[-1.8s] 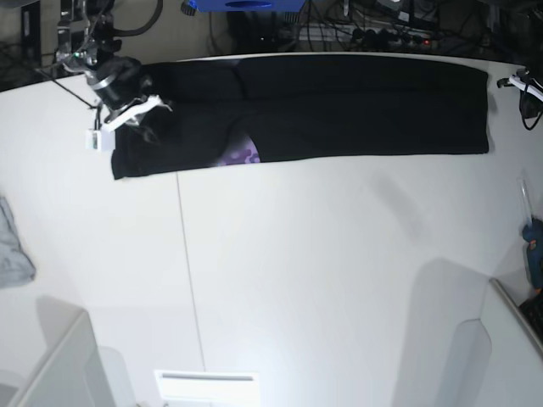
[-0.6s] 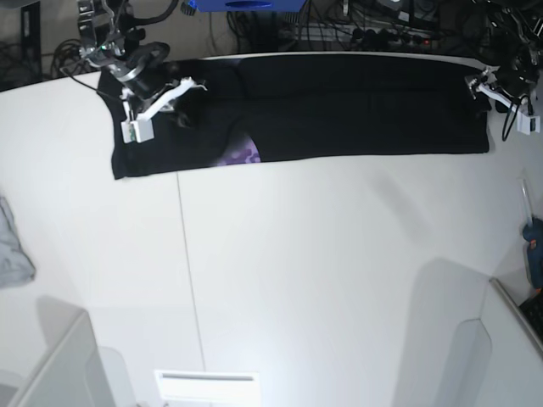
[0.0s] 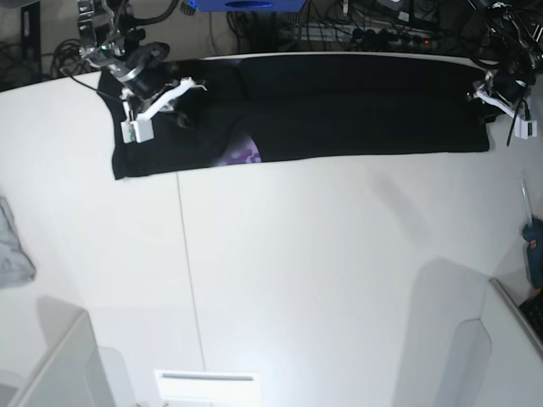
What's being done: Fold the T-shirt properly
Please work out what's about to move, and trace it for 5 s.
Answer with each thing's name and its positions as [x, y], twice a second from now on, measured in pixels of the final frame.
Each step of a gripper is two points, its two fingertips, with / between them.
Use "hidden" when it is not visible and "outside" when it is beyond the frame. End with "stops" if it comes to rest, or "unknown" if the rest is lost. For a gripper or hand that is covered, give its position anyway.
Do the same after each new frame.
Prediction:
black T-shirt: [297, 110] [299, 109] [297, 111] [279, 111] [261, 112] [254, 112] [248, 112] stops
robot's left gripper: [479, 119]/[469, 121] [476, 122]/[474, 123] [466, 129]/[463, 128] [417, 121]/[414, 120] [345, 117]/[342, 115] [311, 122]/[309, 120] [278, 122]/[276, 119] [271, 122]/[269, 120] [280, 131]/[258, 110] [280, 138]/[251, 110] [280, 121]/[280, 121]
robot's right gripper: [191, 131]/[191, 131] [191, 131]/[191, 131] [196, 150]/[196, 150] [172, 162]/[172, 162] [160, 162]/[159, 162] [160, 158]/[160, 158] [156, 159]/[156, 159] [156, 159]/[156, 159] [156, 159]/[156, 159] [157, 153]/[156, 153] [157, 150]/[157, 150]

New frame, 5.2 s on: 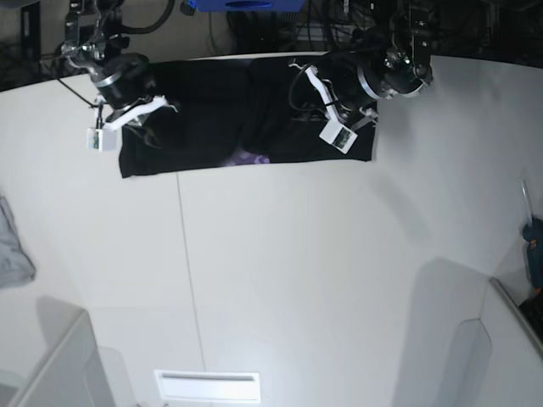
robot's left gripper: [291, 115]/[291, 115] [256, 98]/[256, 98] [233, 122]/[233, 122] [474, 147]/[474, 147] [506, 113]/[506, 113] [497, 112]/[497, 112] [497, 111]/[497, 111] [497, 111]/[497, 111] [484, 112]/[484, 112] [462, 112]/[462, 112] [396, 119]/[396, 119]
robot's right gripper: [157, 150]/[157, 150] [157, 151]/[157, 151] [153, 151]/[153, 151] [235, 154]/[221, 156] [253, 150]/[226, 151] [263, 139]/[244, 141] [252, 157]/[251, 157] [252, 162]/[231, 163] [136, 161]/[110, 147] [126, 144]/[100, 134] [150, 141]/[123, 134]

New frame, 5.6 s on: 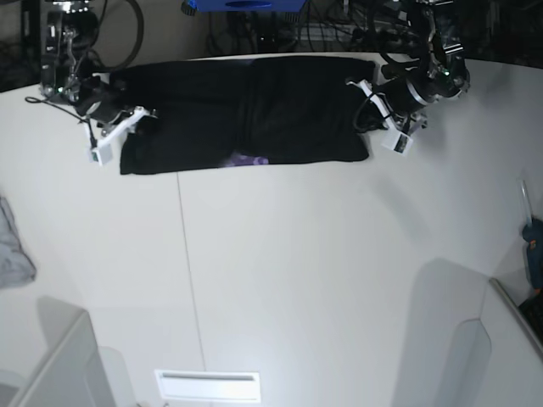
black T-shirt: [244, 113] [240, 122] [236, 130] [240, 132] [250, 130] [249, 124] [261, 121] [268, 120] stops
robot's left gripper: [353, 124]/[352, 124] [331, 142]/[331, 142] [337, 145]/[337, 145] [337, 140]/[337, 140] [334, 133]/[334, 133] [317, 125]/[317, 125] [318, 125]/[318, 125] [323, 124]/[323, 124] [324, 122]/[324, 122] [405, 116]/[405, 116] [415, 117]/[415, 117]
robot's right gripper: [151, 131]/[141, 129] [132, 155]/[129, 155] [133, 177]/[130, 176] [160, 165]/[157, 164] [189, 163]/[187, 162] [211, 163]/[209, 162] [238, 150]/[235, 149] [268, 140]/[265, 139] [263, 141]/[258, 141] [274, 142]/[249, 142] [307, 131]/[281, 133]

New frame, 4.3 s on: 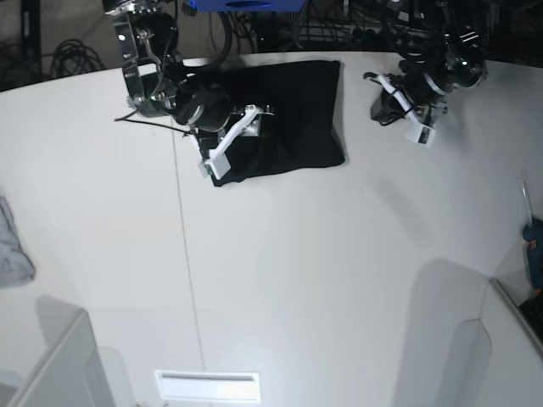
black T-shirt: [270, 118] [270, 118] [270, 118] [270, 117] [271, 117] [271, 117] [271, 117] [266, 116] [271, 109] [275, 115] [278, 133]
robot's left gripper: [375, 118]/[375, 118] [416, 117]/[416, 117] [416, 118]/[416, 118] [417, 124]/[417, 124] [398, 120]/[398, 120] [373, 135]/[356, 125] [338, 124]/[309, 107] [307, 122]/[296, 116] [305, 123]/[300, 119] [302, 154]/[300, 146] [294, 180]/[295, 172]
robot's right gripper: [273, 138]/[248, 137] [296, 131]/[270, 133] [320, 125]/[293, 129] [370, 120]/[343, 136] [254, 167]/[253, 167] [231, 164]/[231, 164] [231, 160]/[230, 160] [223, 157]/[222, 157] [159, 145]/[159, 145] [144, 132]/[144, 132] [147, 120]/[147, 120]

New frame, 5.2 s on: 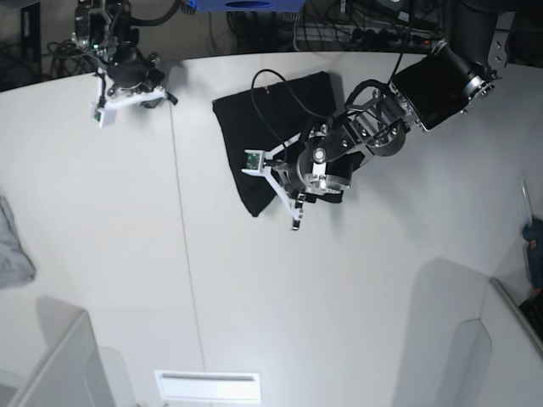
black T-shirt: [279, 140] [269, 139] [258, 139] [254, 139] stops
robot's left gripper: [286, 181]/[288, 173] [255, 175]/[257, 168] [252, 179]/[254, 171] [249, 191]/[255, 173] [231, 247]/[241, 199] [291, 239]/[291, 239] [312, 163]/[312, 163] [347, 77]/[347, 76] [370, 7]/[369, 7] outside [345, 16]/[344, 16]
robot's right gripper: [150, 110]/[150, 110] [159, 105]/[159, 105] [179, 102]/[179, 102] [179, 101]/[179, 101] [180, 97]/[180, 97] [156, 101]/[156, 100] [120, 107]/[120, 107] [126, 71]/[125, 71] outside outside outside

